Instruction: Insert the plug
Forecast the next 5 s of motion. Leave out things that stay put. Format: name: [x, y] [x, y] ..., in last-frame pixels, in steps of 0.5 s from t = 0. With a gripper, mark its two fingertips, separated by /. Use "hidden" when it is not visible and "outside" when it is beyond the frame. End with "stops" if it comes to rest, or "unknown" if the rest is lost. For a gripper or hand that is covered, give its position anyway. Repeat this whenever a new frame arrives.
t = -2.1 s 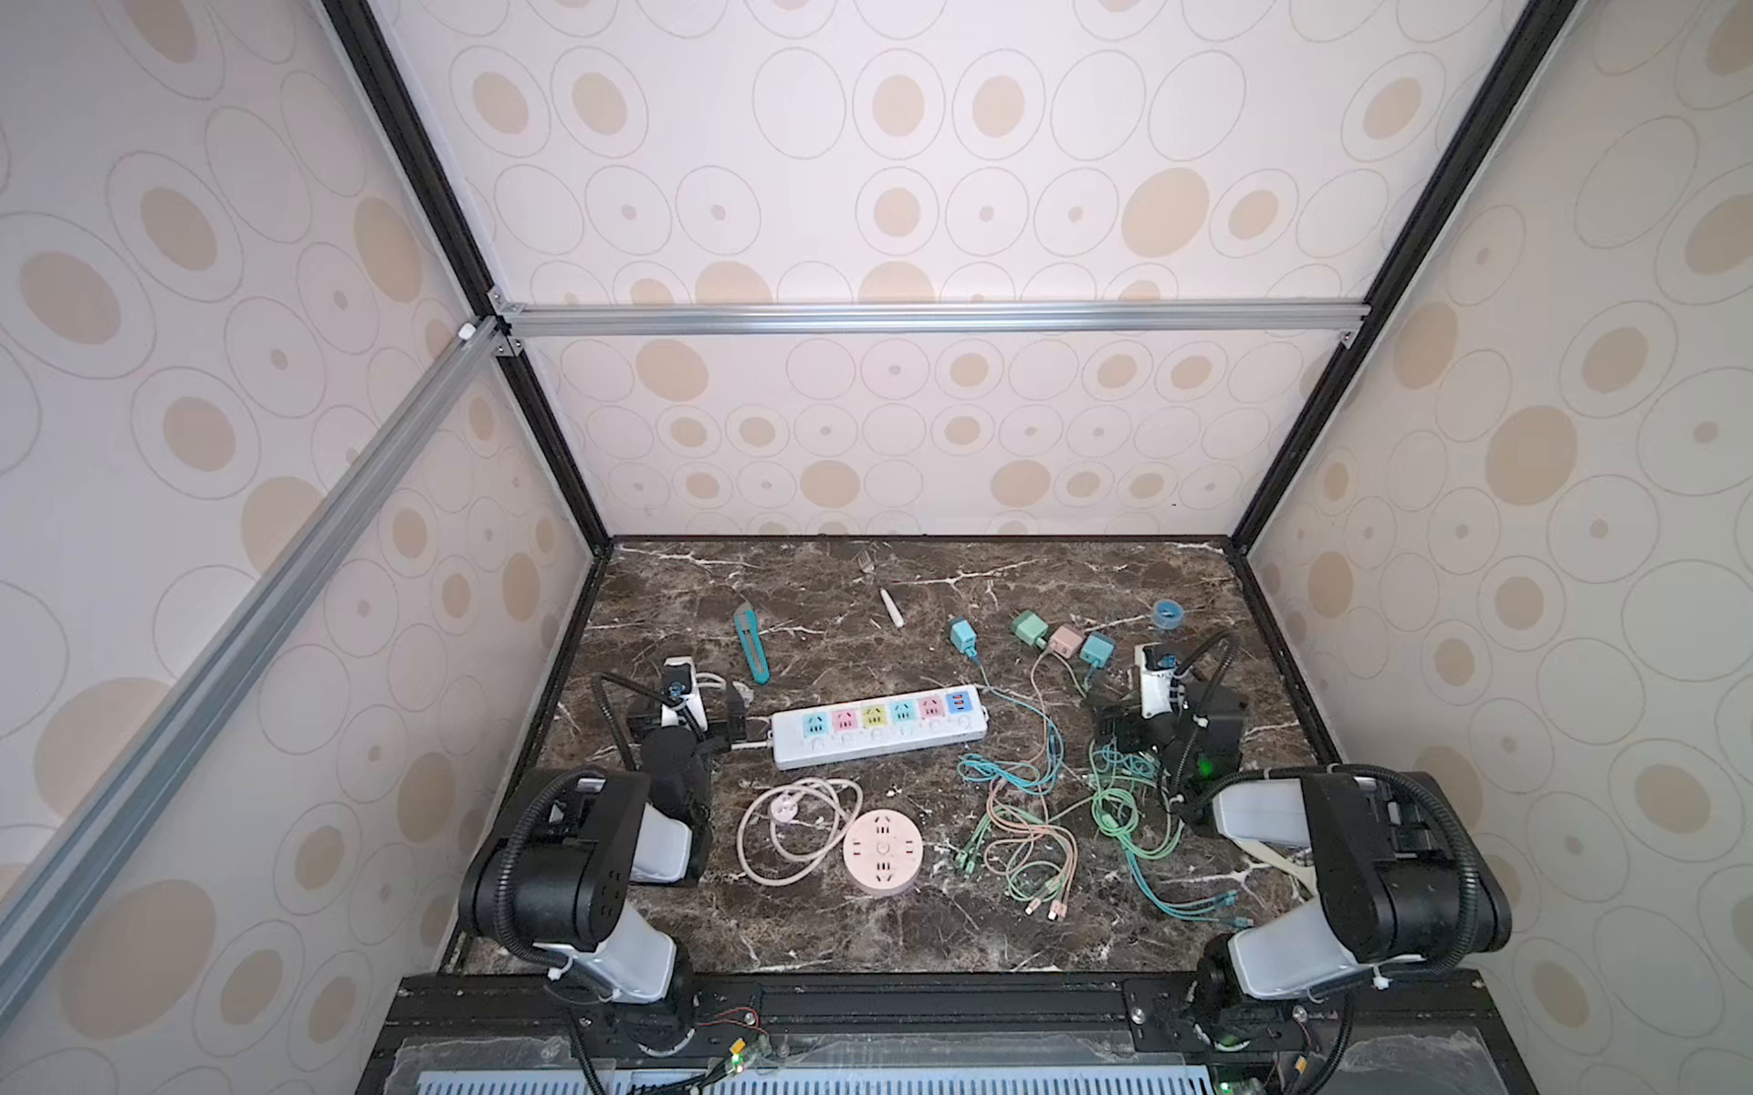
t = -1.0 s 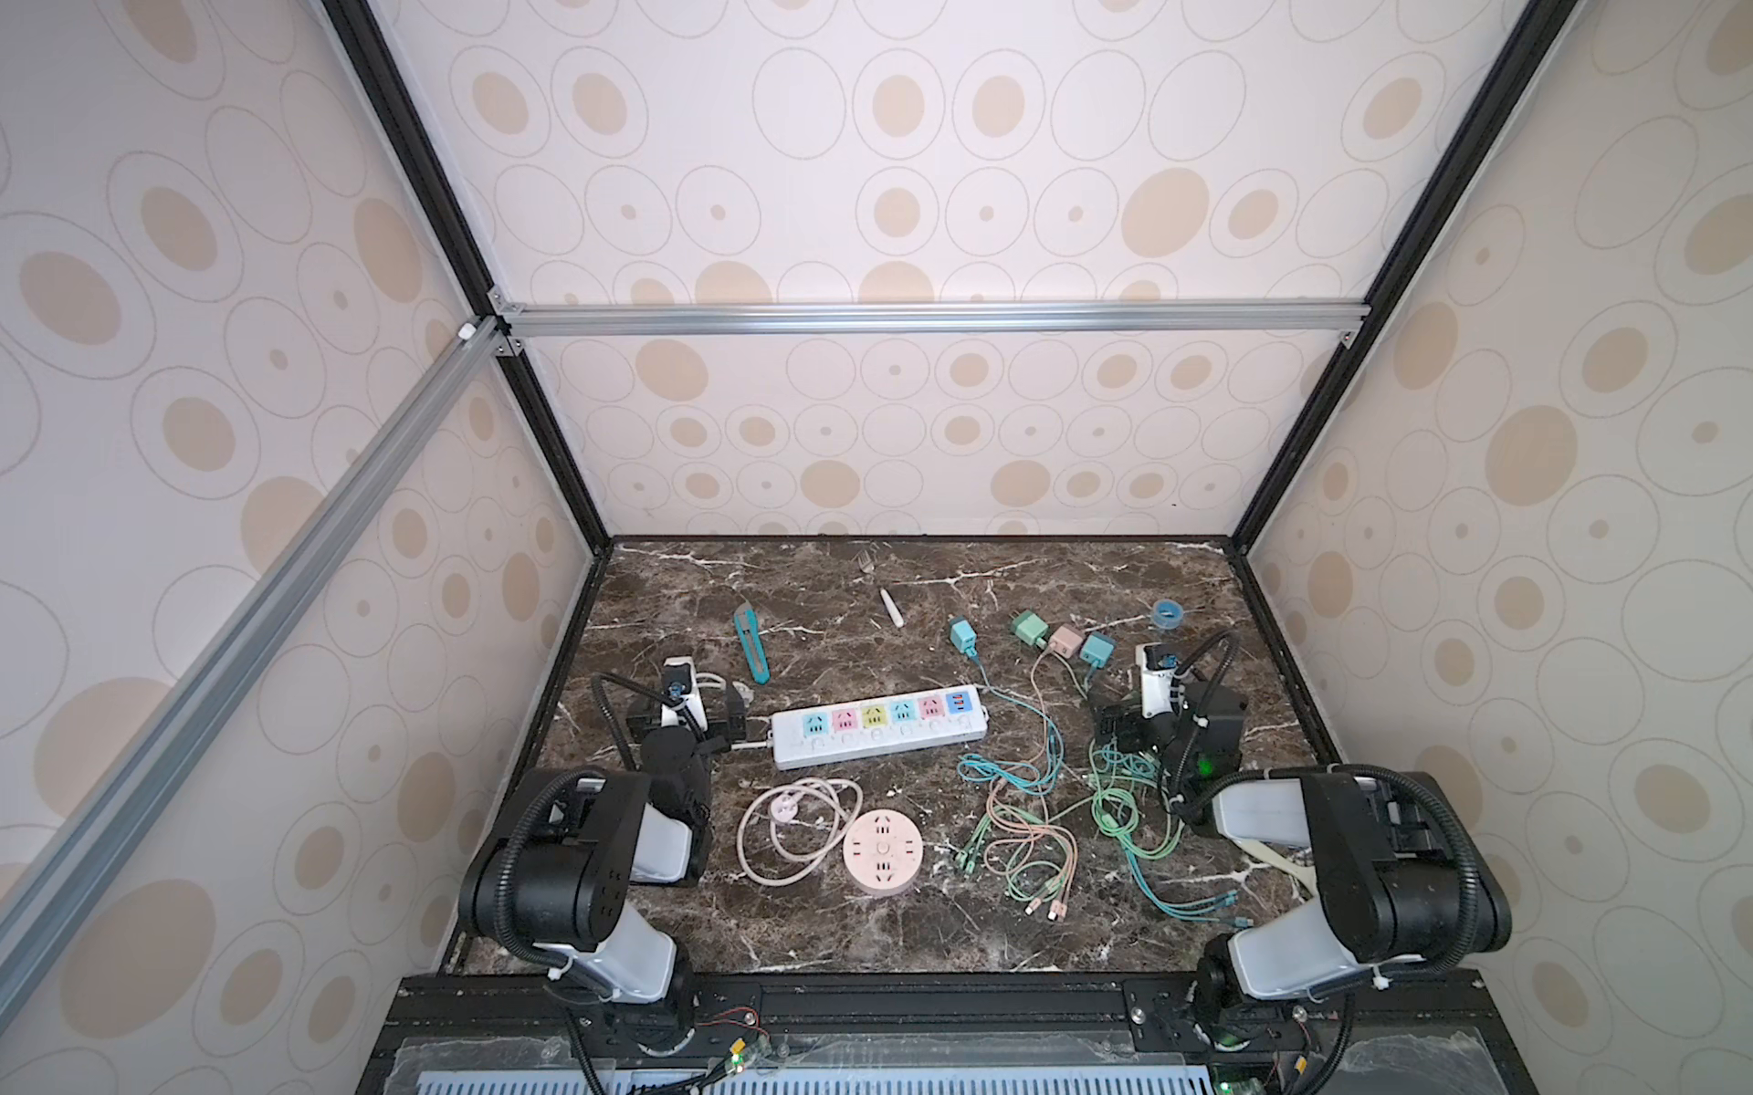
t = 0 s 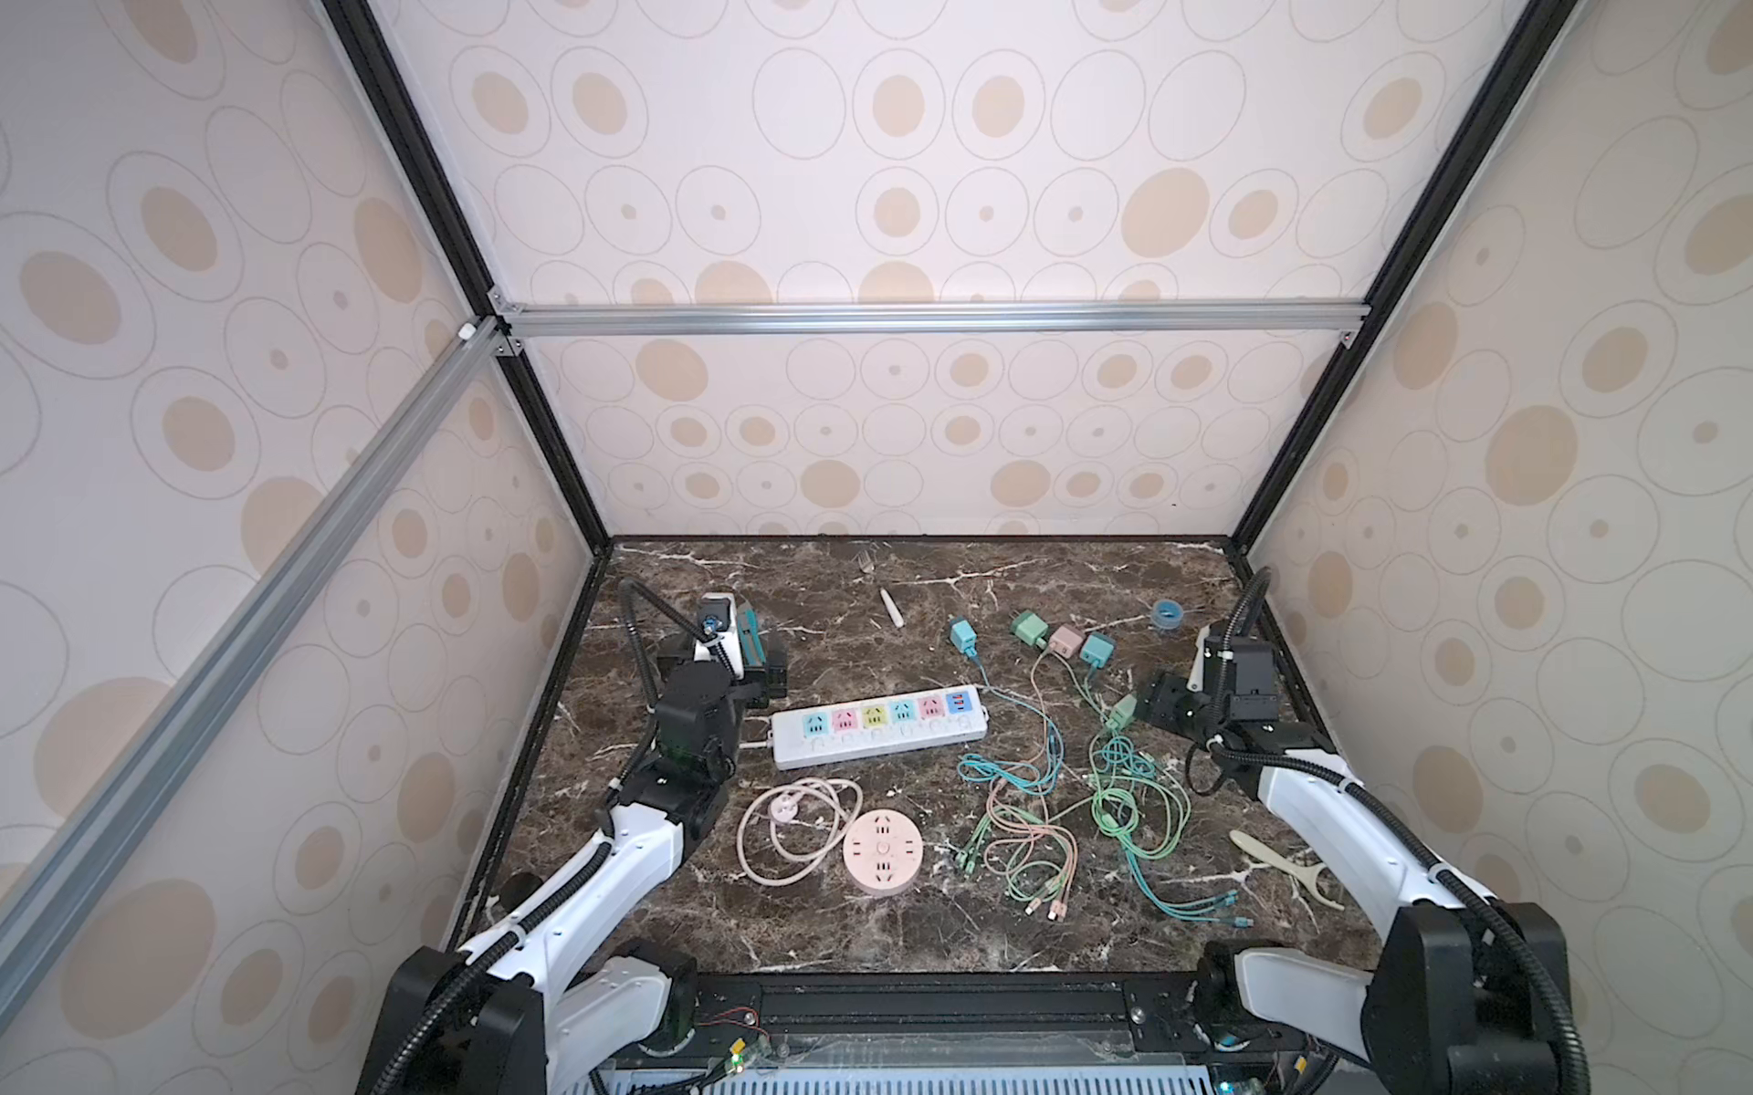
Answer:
light green charger plug: [1120, 712] hidden hidden hidden hidden hidden hidden [1080, 643] [1031, 648] [985, 672] [961, 688]
robot's left gripper: [693, 629]/[771, 629] [742, 639]/[816, 652] [747, 643]/[821, 658] [747, 647]/[821, 662] [750, 648]/[824, 664] [759, 654]/[831, 671] [795, 656]/[861, 679] [836, 640]/[893, 668] [902, 646]/[947, 680] [941, 664]/[980, 695] [954, 671]/[982, 690]
robot's right gripper: [1143, 686]/[1195, 705] [1129, 710]/[1172, 734] [1113, 705]/[1147, 725] [1106, 698]/[1134, 715] [1109, 701]/[1132, 712] [1110, 704]/[1128, 711] [1104, 669]/[1121, 671] [1080, 649]/[1094, 644] [1033, 663]/[1044, 651] [988, 688]/[997, 669] [972, 700]/[981, 679]

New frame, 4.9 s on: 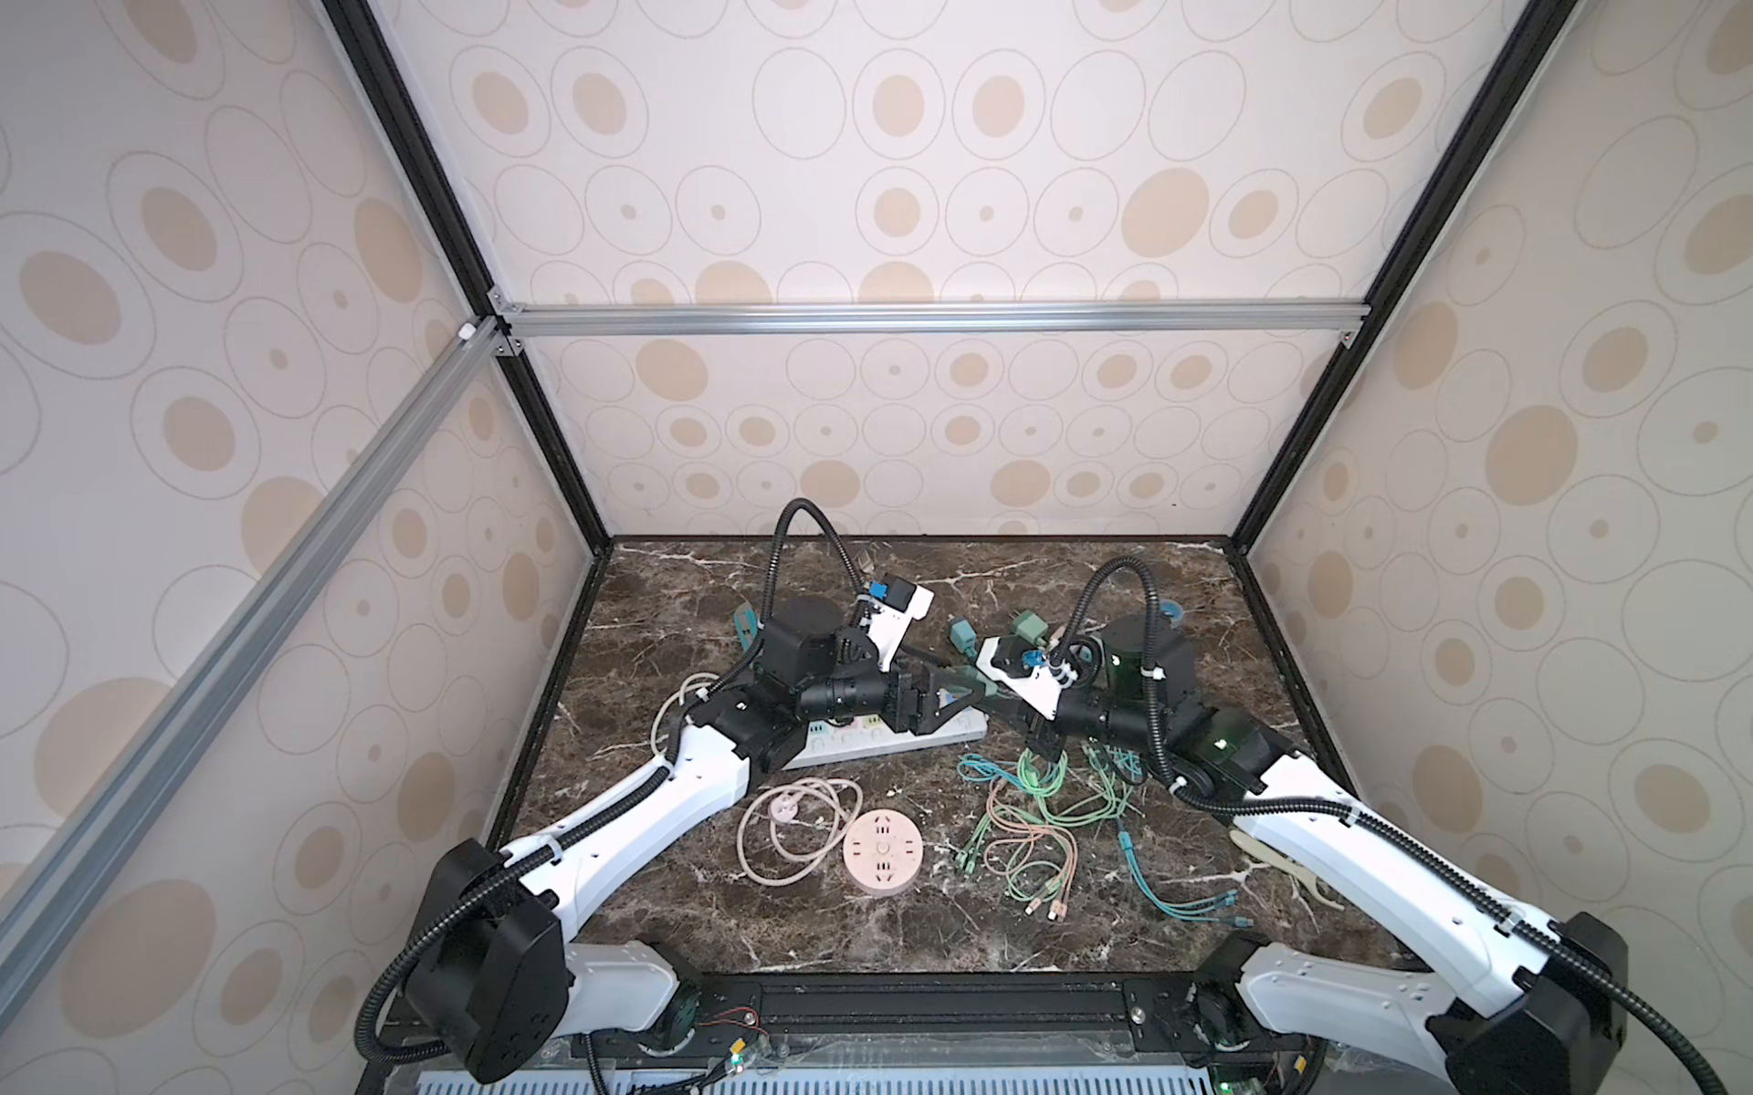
light green charger plug: [961, 687] [961, 690] [961, 690] [975, 673] [983, 610] [989, 591] stops
robot's left gripper: [952, 668]/[983, 691] [958, 677]/[980, 692] [961, 683]/[979, 695] [965, 668]/[983, 677] [967, 607]/[980, 609] [977, 581]/[983, 582] [975, 585]/[976, 586] stops
robot's right gripper: [972, 698]/[981, 677] [973, 701]/[981, 679] [971, 702]/[979, 680] [990, 705]/[1015, 659] [1006, 700]/[1027, 665] [965, 673]/[982, 641] [972, 637]/[990, 603] [977, 621]/[997, 583] [978, 613]/[994, 576] [975, 612]/[986, 585] [973, 613]/[983, 589]

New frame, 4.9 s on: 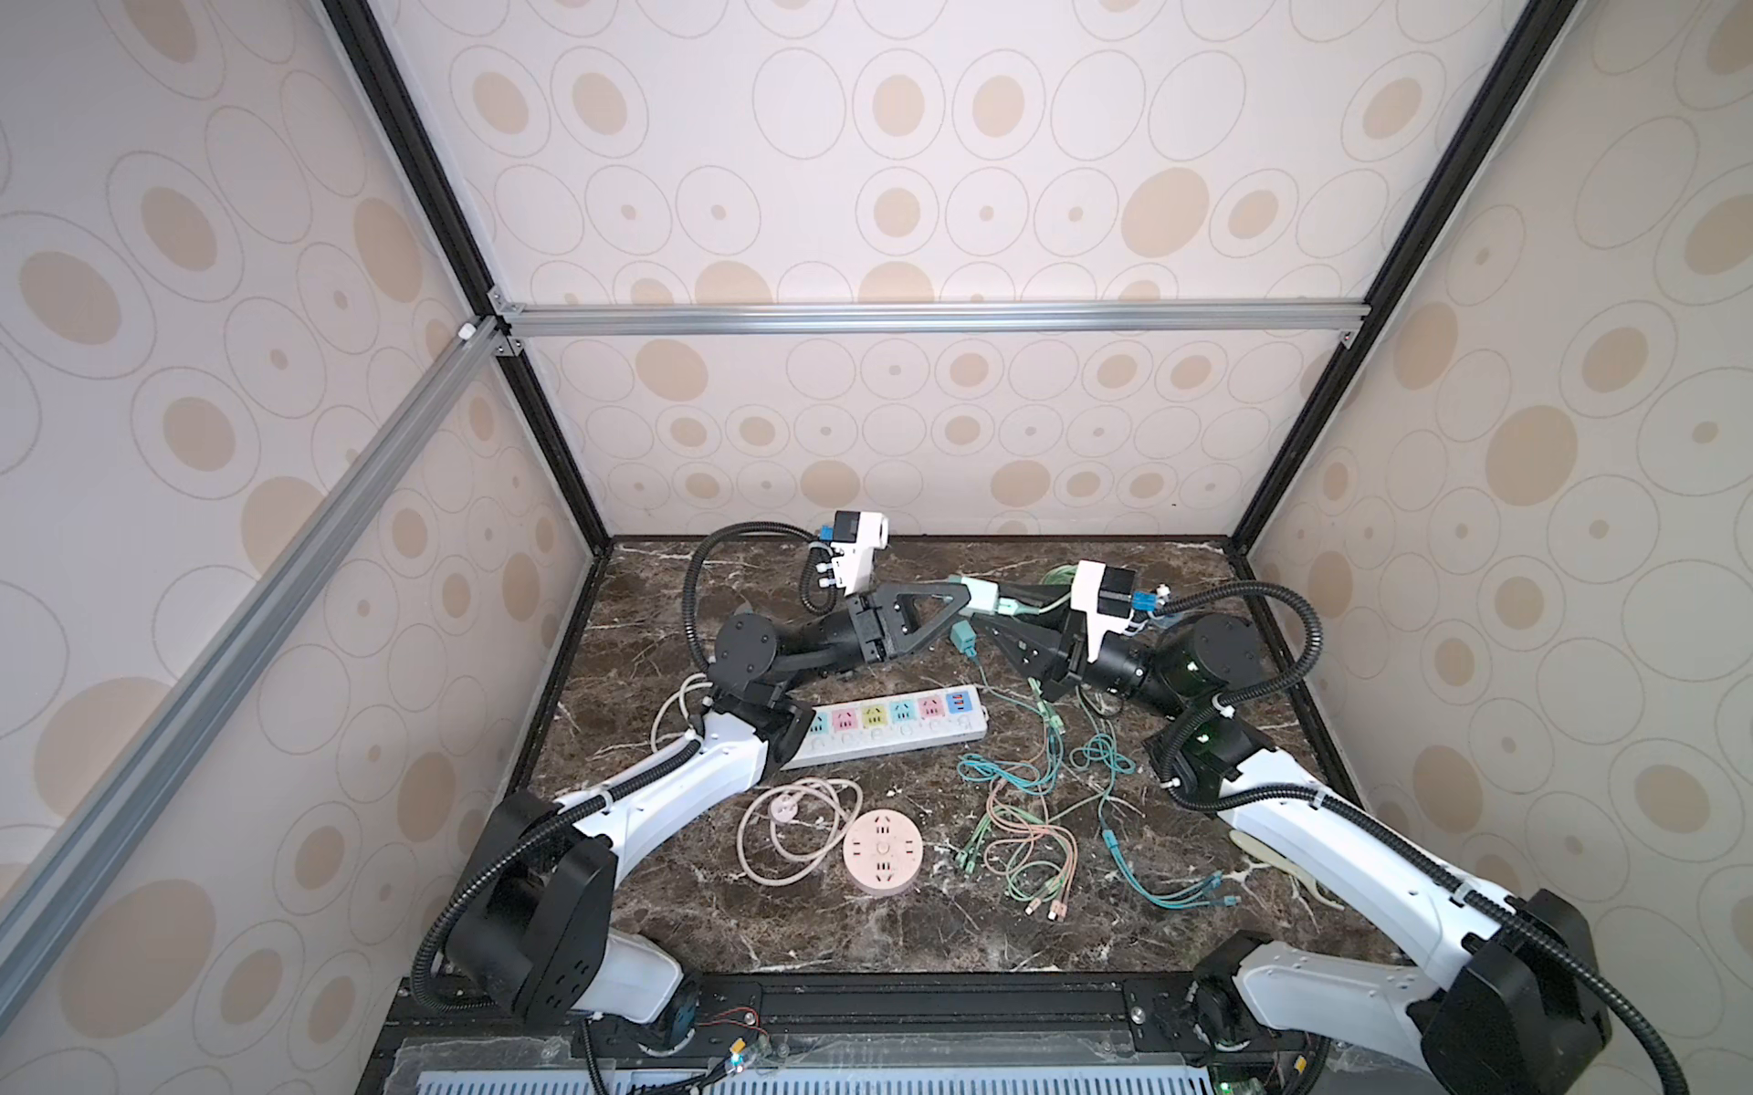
light green charger plug: [978, 594] [972, 602] [967, 605] [945, 583] [901, 561] [866, 572] [840, 629] [825, 664] [817, 684] [815, 700] [816, 709]
robot's left gripper: [974, 597]/[968, 594] [967, 603]/[961, 598] [926, 612]/[922, 601] [814, 635]/[846, 621] [753, 724]/[792, 710] [749, 760]/[782, 748] [761, 757]/[786, 747] stops
robot's right gripper: [974, 613]/[983, 588] [971, 621]/[980, 597] [974, 622]/[983, 602] [955, 599]/[965, 581] [908, 573]/[916, 557] [871, 581]/[877, 568] [834, 634]/[838, 619] [830, 694]/[832, 678] [821, 692]/[822, 675] [822, 710]/[822, 693] [823, 719]/[822, 703]

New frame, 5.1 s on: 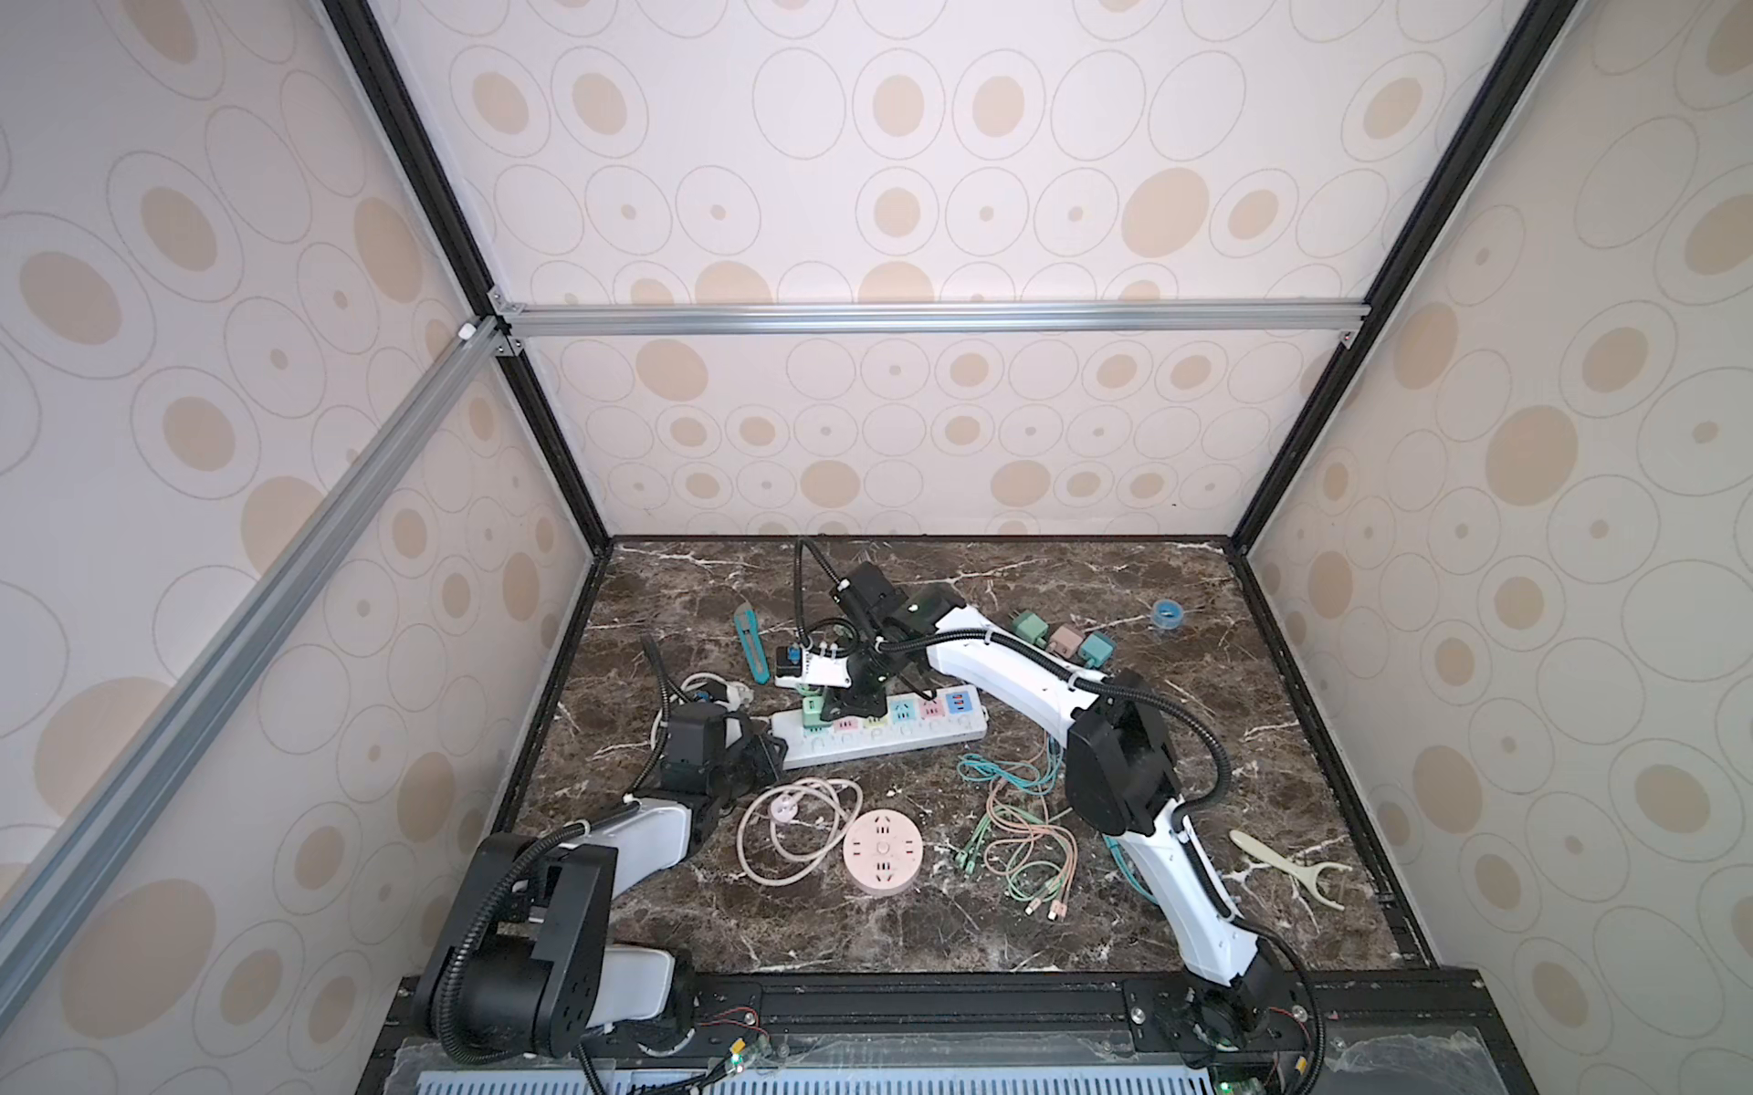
robot's left gripper: [770, 751]/[784, 745] [771, 751]/[785, 745] [771, 750]/[785, 744] [771, 750]/[785, 744] [771, 750]/[785, 744] [771, 750]/[785, 744] [761, 738]/[783, 729] [749, 744]/[778, 731] [743, 745]/[777, 730] [734, 730]/[781, 714] [733, 720]/[782, 705]
robot's right gripper: [823, 718]/[822, 701] [820, 720]/[820, 703] [822, 721]/[820, 704] [821, 724]/[820, 707] [820, 726]/[818, 709] [820, 725]/[818, 709] [817, 725]/[816, 709] [811, 729]/[811, 703] [829, 734]/[832, 694] [884, 714]/[901, 677] [940, 646]/[973, 625]

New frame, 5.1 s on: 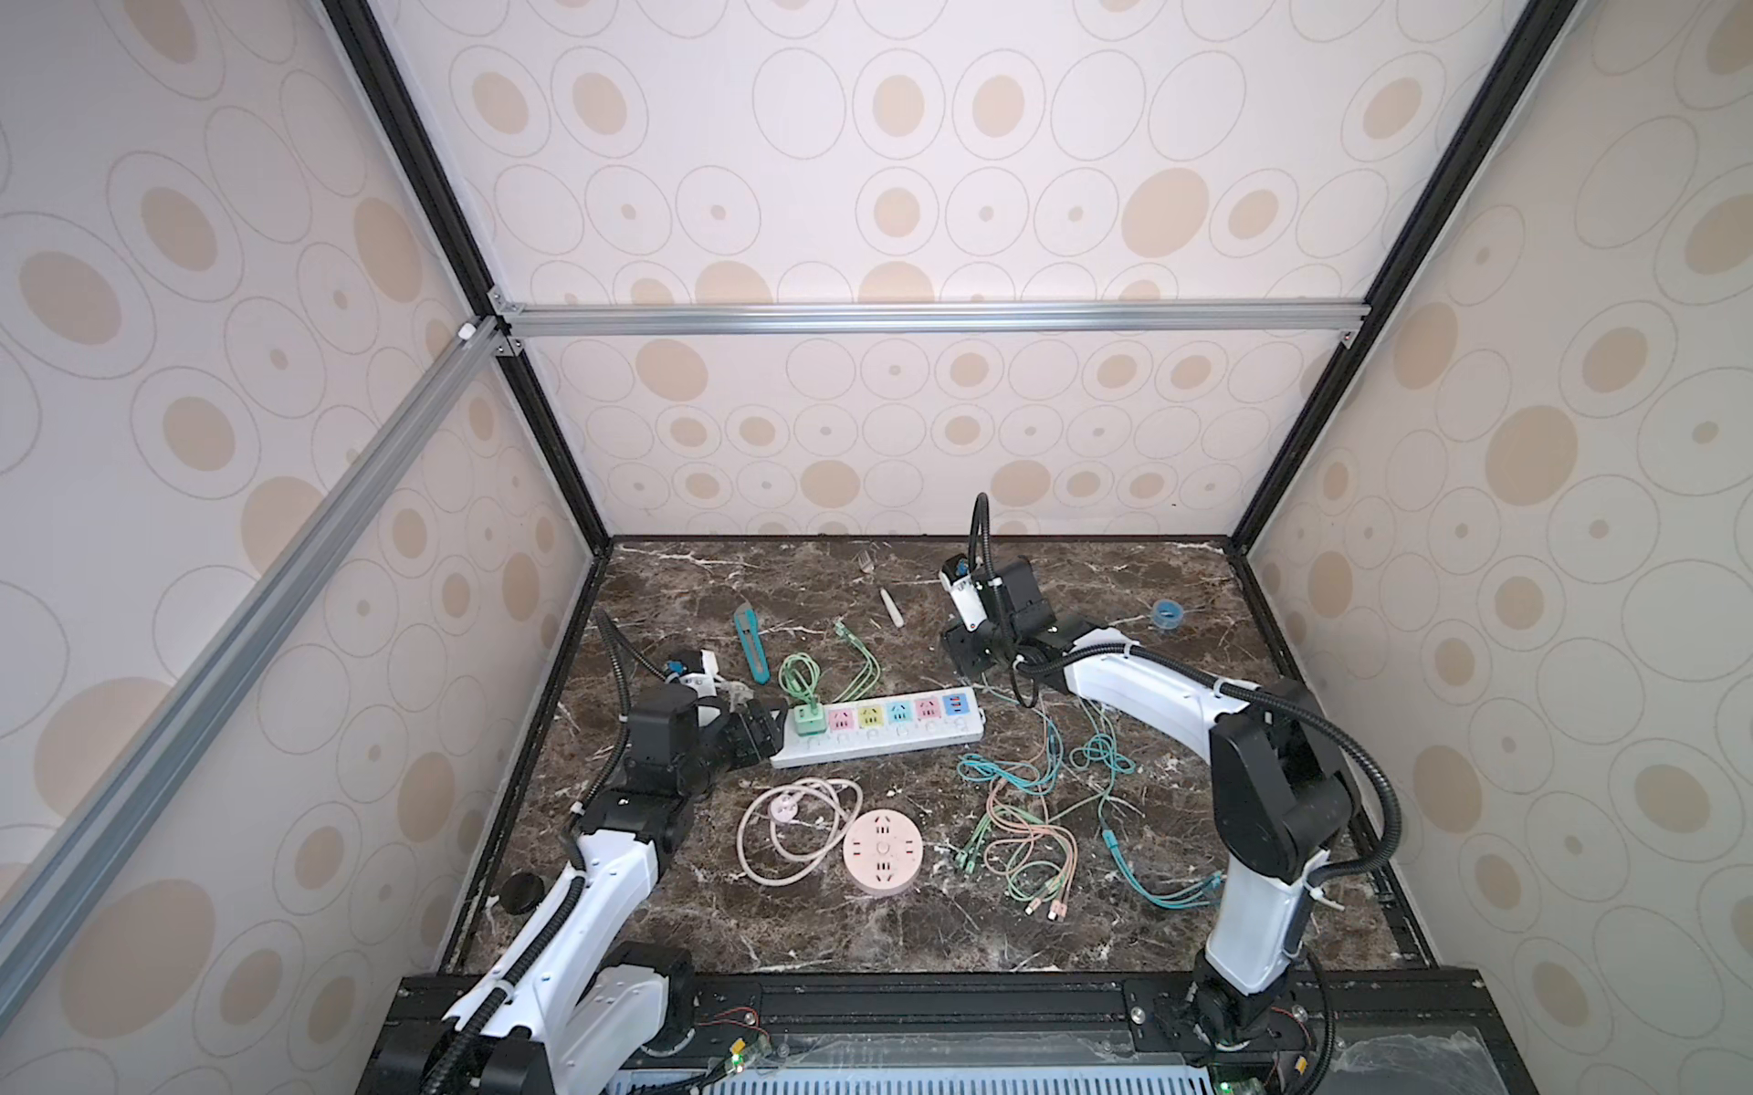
teal charger plug: hidden [964, 635] [964, 635] [964, 635] [963, 636] [956, 640] [944, 645] [938, 658] [936, 678] [934, 698] [934, 701]
robot's left gripper: [734, 719]/[783, 704] [736, 717]/[786, 706] [737, 712]/[787, 704] [737, 714]/[787, 707] [737, 711]/[787, 704] [757, 707]/[805, 704] [799, 692]/[836, 703] [861, 690]/[886, 720] [912, 691]/[927, 727] [917, 683]/[929, 714] [927, 698]/[934, 728]
robot's right gripper: [944, 641]/[978, 623] [943, 620]/[974, 609] [946, 634]/[974, 626] [949, 633]/[975, 626] [954, 640]/[971, 635] [954, 659]/[967, 653] [941, 652]/[951, 642] [947, 660]/[947, 648] [951, 685]/[946, 674] [943, 713]/[937, 700] [942, 717]/[937, 705]

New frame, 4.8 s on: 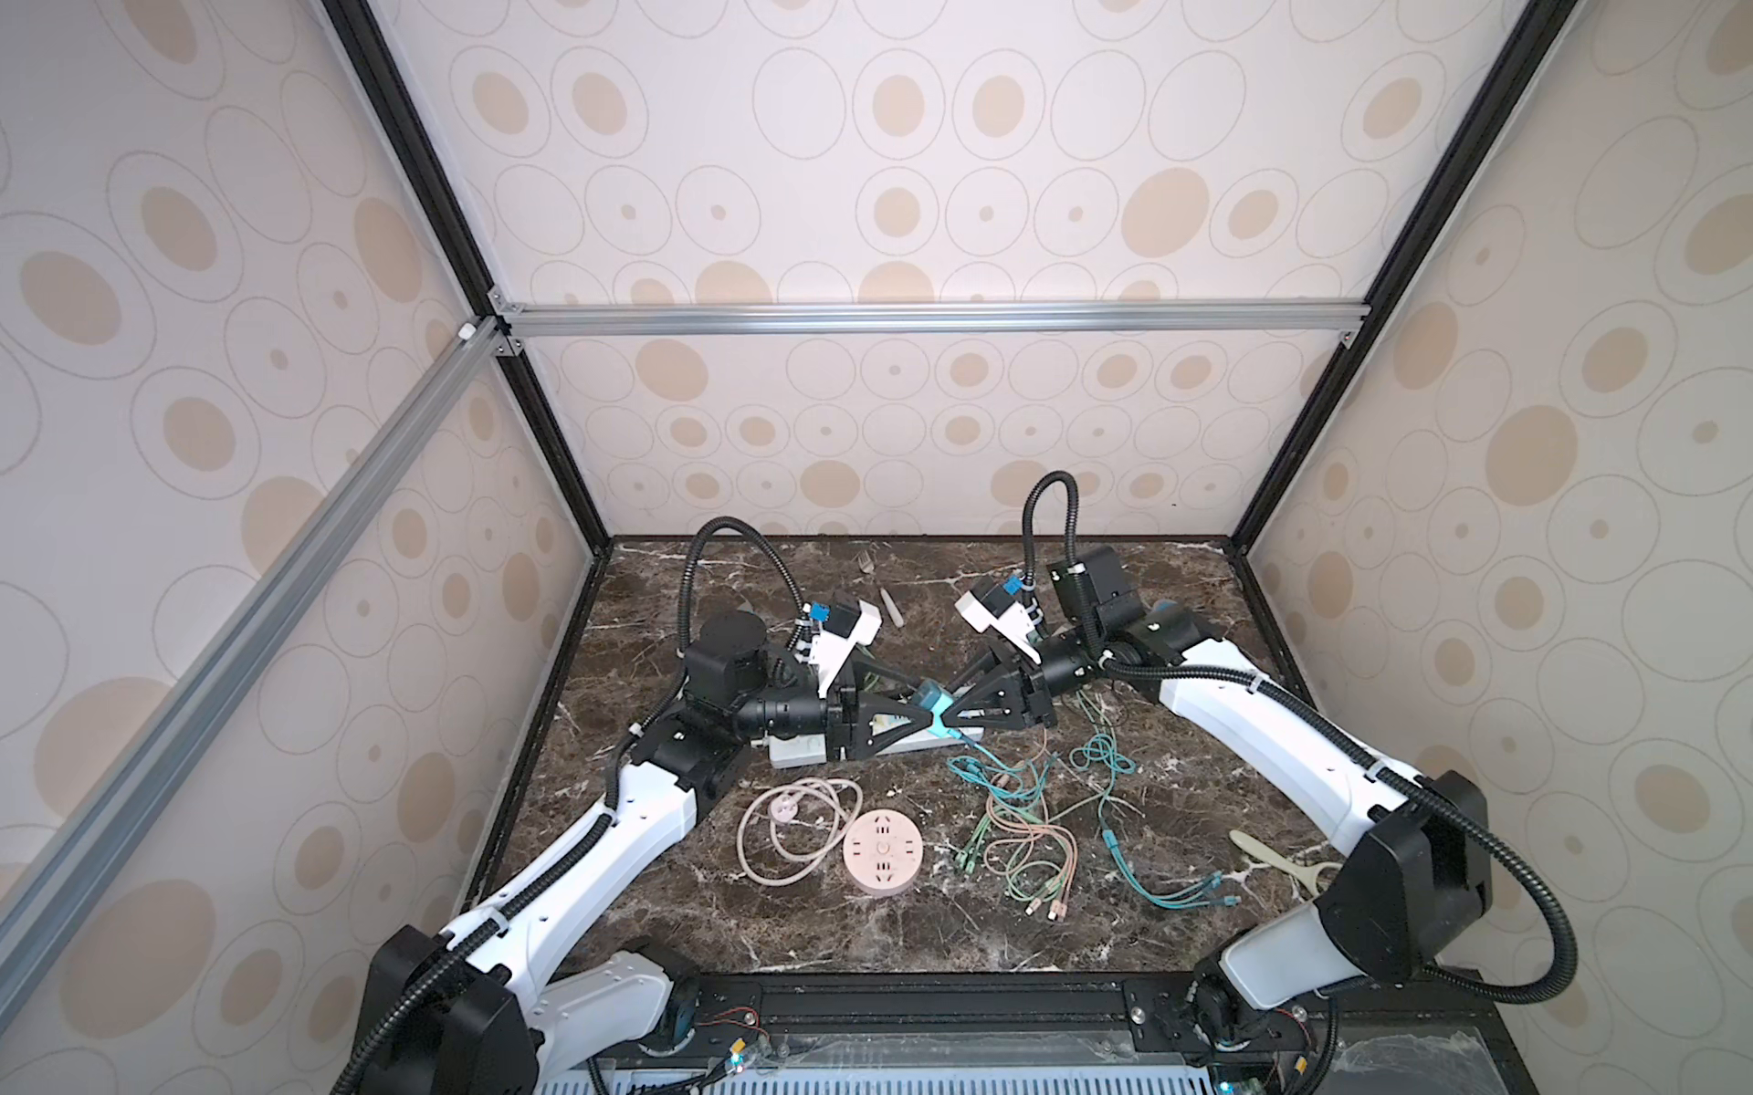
teal charger plug: [934, 701] [934, 701] [936, 685] [926, 640] [912, 627] [905, 631] [900, 634] [893, 639] [889, 640] [918, 603] [920, 553]
robot's left gripper: [921, 689]/[930, 719] [929, 705]/[934, 723] [926, 685]/[933, 699] [910, 635]/[919, 645] [904, 628]/[910, 639] [900, 637]/[902, 651] [898, 639]/[900, 654] [894, 642]/[896, 657] [884, 656]/[897, 693] [804, 672]/[852, 691] [750, 718]/[804, 710]
robot's right gripper: [943, 718]/[937, 706] [942, 720]/[936, 707] [952, 716]/[950, 688] [955, 707]/[961, 672] [924, 683]/[923, 650] [918, 659]/[914, 627] [909, 645]/[903, 617] [898, 640]/[895, 624] [887, 642]/[888, 627] [920, 597]/[925, 582] [905, 564]/[911, 553]

